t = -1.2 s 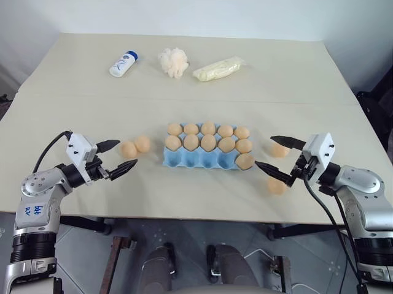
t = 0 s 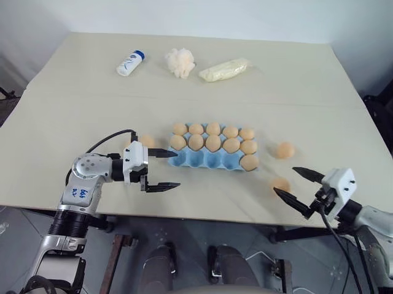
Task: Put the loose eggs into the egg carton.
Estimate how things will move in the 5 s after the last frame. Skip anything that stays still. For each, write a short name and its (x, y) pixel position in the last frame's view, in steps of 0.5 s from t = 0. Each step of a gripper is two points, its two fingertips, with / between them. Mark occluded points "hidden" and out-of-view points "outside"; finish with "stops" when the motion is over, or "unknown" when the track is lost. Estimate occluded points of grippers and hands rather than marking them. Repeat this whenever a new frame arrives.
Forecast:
brown egg: (281, 187) (272, 178) (248, 162) (232, 158) (234, 158) (233, 158) (232, 158) (229, 157) hidden hidden (228, 158)
brown egg: (285, 150) (285, 151) (283, 150) (286, 151) (287, 152) (286, 151) (285, 150) (281, 138) (222, 142) (208, 149) (209, 155)
left gripper: (178, 154)/(181, 184) (173, 152)/(178, 181) (164, 150)/(171, 177) (163, 148)/(171, 176) (174, 148)/(182, 176) (176, 148)/(184, 175) (177, 147)/(185, 175) (167, 141)/(177, 167) (144, 143)/(158, 167) (114, 155)/(131, 176) (82, 169)/(104, 186)
right gripper: (292, 168)/(273, 187) (267, 166)/(255, 181) (241, 149)/(231, 165) (241, 142)/(227, 163) (298, 153)/(277, 171) (294, 143)/(273, 158) (290, 137)/(270, 147) (278, 128)/(266, 137) (216, 132)/(208, 145) (213, 137)/(206, 158) (228, 142)/(223, 169)

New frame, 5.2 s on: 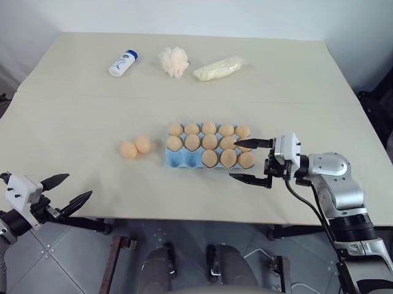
brown egg: (128, 150) (127, 151) (128, 150) (129, 147) (179, 150) (194, 156) stops
brown egg: (142, 145) (141, 145) (142, 144) (148, 143) (146, 144) hidden hidden hidden (143, 143) (160, 142) (175, 153)
left gripper: (69, 175)/(93, 190) (110, 147)/(129, 165) (124, 141)/(141, 156) (125, 140)/(144, 155) (176, 142)/(189, 159) (189, 136)/(196, 161) (174, 133)/(184, 156) (156, 131)/(169, 150) (143, 131)/(158, 144) (167, 131)/(174, 147) (179, 139)/(187, 161)
right gripper: (233, 143)/(229, 174) (232, 141)/(226, 172) (232, 143)/(223, 174) (241, 146)/(232, 176) (261, 146)/(248, 174) (261, 148)/(247, 175) (254, 147)/(240, 175) (245, 145)/(233, 175) (239, 145)/(228, 175) (245, 144)/(231, 173) (247, 142)/(232, 171)

